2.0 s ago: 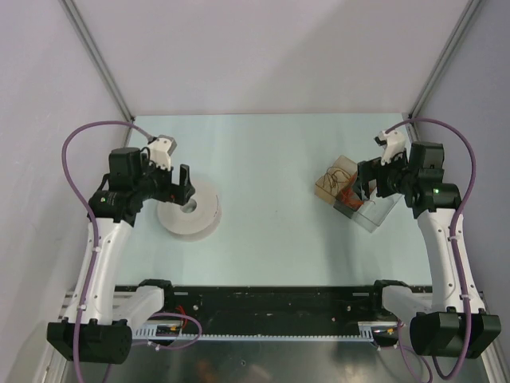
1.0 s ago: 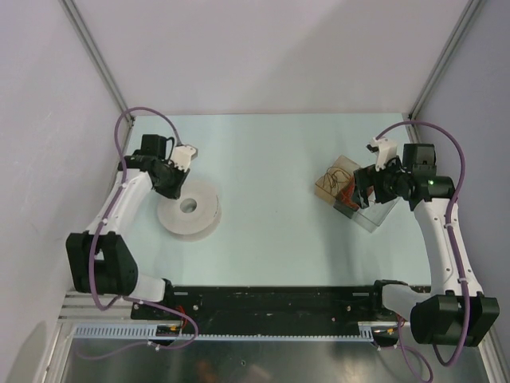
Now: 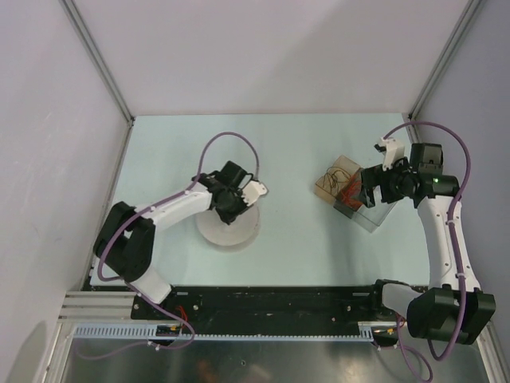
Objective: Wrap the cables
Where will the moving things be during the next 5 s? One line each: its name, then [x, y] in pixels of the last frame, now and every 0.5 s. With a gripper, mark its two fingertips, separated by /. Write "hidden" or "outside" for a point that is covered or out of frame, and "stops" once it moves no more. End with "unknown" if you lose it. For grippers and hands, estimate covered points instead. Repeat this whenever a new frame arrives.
white spool: [229, 219] [248, 220] stops
thin dark cable: [335, 180] [335, 180] [335, 180] [335, 180] [335, 180] [322, 146] [300, 147] [289, 150] [286, 154] [288, 156] [332, 164]
robot's left gripper: [233, 220]/[233, 220] [259, 214]/[260, 216] [215, 160]/[235, 178] [201, 165]/[223, 181] [200, 170]/[223, 183] [192, 154]/[218, 166] [223, 155]/[236, 180] [266, 171]/[273, 182] [278, 173]/[280, 178] [268, 182]/[268, 182] [201, 148]/[201, 148]
robot's right gripper: [359, 198]/[384, 189] [362, 197]/[387, 189] [344, 187]/[366, 175] [337, 176]/[348, 168] [343, 171]/[343, 171] [343, 113]/[343, 113] [313, 125]/[313, 125] [303, 136]/[303, 136] [300, 139]/[300, 139] [307, 136]/[307, 136] [326, 137]/[326, 136]

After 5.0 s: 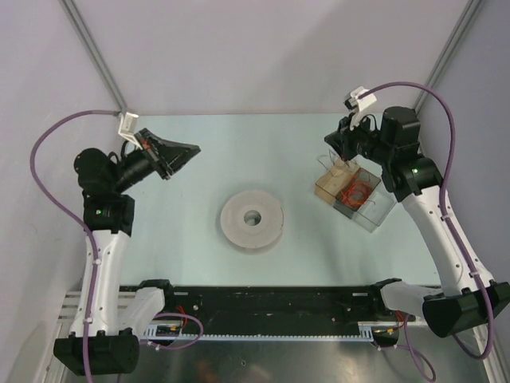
thin dark cable: [336, 164] [350, 178] [349, 180] [349, 181] [342, 173] [312, 160] [271, 182] [266, 190] [263, 199] [259, 202] [274, 212]
robot's left gripper: [200, 147]/[200, 147] [199, 158]/[208, 169] [203, 168]/[214, 181] [203, 169]/[214, 182] [204, 170]/[215, 183] [201, 150]/[217, 169] [214, 153]/[227, 177] [217, 169]/[229, 185] [237, 159]/[246, 170] [245, 155]/[246, 157] [242, 170]/[242, 170]
robot's right gripper: [325, 138]/[325, 138] [309, 153]/[317, 145] [337, 178]/[346, 169] [331, 181]/[337, 173] [339, 158]/[339, 158] [330, 98]/[330, 98] [290, 112]/[290, 112] [266, 131]/[266, 131] [261, 127]/[261, 127] [253, 131]/[253, 131] [285, 134]/[291, 127]

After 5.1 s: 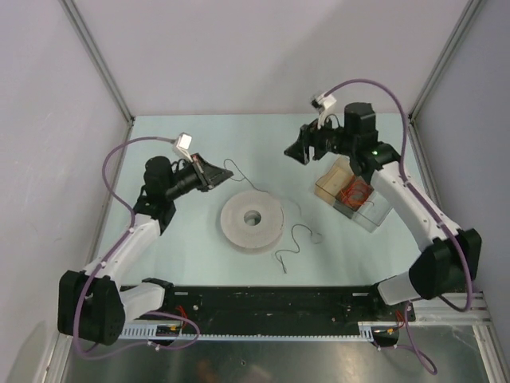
thin dark cable: [276, 214] [267, 209] [267, 209] [264, 203] [255, 174] [272, 171] [269, 187] [267, 195] [258, 211] [269, 228] [283, 243]
robot's left gripper: [231, 172]/[231, 172] [210, 177]/[210, 177] [210, 179]/[210, 179] [210, 179]/[210, 179] [165, 136]/[165, 136] [117, 174]/[117, 174] [114, 208]/[114, 208] [115, 210]/[115, 210] [135, 167]/[135, 167] [203, 161]/[203, 161] [233, 194]/[233, 194]
robot's right gripper: [285, 151]/[298, 141] [301, 215]/[311, 198] [315, 268]/[318, 248] [315, 259]/[316, 256] [355, 181]/[355, 181] [448, 179]/[448, 179] [441, 179]/[441, 179] [438, 185]/[438, 185] [366, 215]/[366, 215] [356, 263]/[360, 235] [303, 209]/[312, 181]

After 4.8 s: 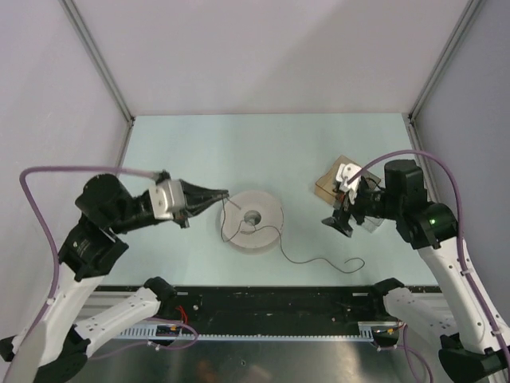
thin dark cable: [280, 243] [287, 242] [291, 241] stops
robot's left gripper: [230, 191]/[230, 191] [247, 179]/[247, 179] [249, 175]/[249, 175] [228, 173]/[236, 189] [245, 194]/[248, 211] [251, 204]/[252, 205] [255, 203]/[255, 203] [257, 198]/[257, 198] [262, 200]/[262, 200] [262, 199]/[262, 199] [260, 193]/[261, 197]
robot's right gripper: [323, 221]/[333, 192] [267, 203]/[273, 176] [246, 197]/[249, 187] [260, 197]/[260, 197] [264, 211]/[264, 211] [263, 214]/[263, 214] [263, 215]/[263, 215] [270, 220]/[274, 192] [265, 208]/[268, 193] [261, 207]/[261, 205] [265, 200]/[265, 200]

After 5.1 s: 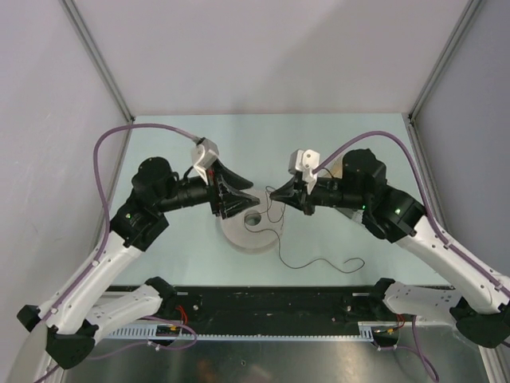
white spool: [252, 220] [252, 220] [252, 219] [253, 216] [254, 223] [251, 234] [245, 235] [239, 236] stops
thin dark cable: [291, 239] [333, 212] [352, 216] [340, 221] [331, 231] [325, 241] [320, 244] [313, 243] [308, 241] stops
robot's left gripper: [253, 184]/[259, 198] [215, 187]/[230, 192] [225, 212]/[235, 212] [237, 209]/[237, 209] [243, 238]/[243, 238] [240, 228]/[241, 244] [220, 199]/[224, 215] [228, 215]/[228, 223] [234, 218]/[233, 225] [240, 217]/[240, 228] [241, 218]/[241, 223]
robot's right gripper: [271, 195]/[271, 195] [384, 136]/[384, 136] [407, 145]/[407, 145] [371, 154]/[371, 154] [325, 182]/[325, 182] [293, 213]/[293, 213] [281, 223]/[281, 223] [269, 229]/[269, 229] [256, 227]/[256, 227] [250, 224]/[250, 224] [246, 227]/[246, 227]

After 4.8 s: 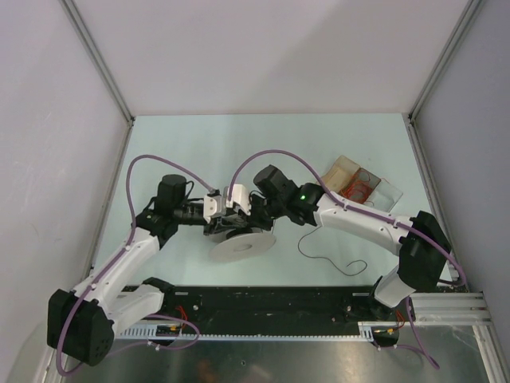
white spool: [240, 237] [238, 236] [238, 235] [240, 235] [239, 235] [237, 234] [237, 233] [237, 231] [233, 221] [231, 213] [231, 214]
thin dark cable: [305, 241] [304, 241] [303, 236] [302, 235] [302, 234] [302, 234] [302, 233] [302, 232] [300, 230] [296, 230] [293, 232]
robot's left gripper: [241, 217]/[241, 225] [241, 219]/[241, 219] [240, 218]/[240, 218] [243, 221]/[243, 221] [241, 218]/[241, 218] [241, 214]/[242, 222] [242, 215]/[242, 217] [239, 215]/[239, 215] [235, 210]/[235, 210] [228, 195]/[228, 195] [227, 197]/[227, 197]
robot's right gripper: [246, 226]/[246, 226] [246, 230]/[247, 228] [261, 232]/[264, 215] [249, 225]/[251, 207] [244, 219]/[244, 219] [244, 217]/[244, 217] [243, 217]/[243, 217] [249, 220]/[251, 204] [279, 188]/[291, 165] [299, 203]/[310, 179] [278, 215]/[284, 193]

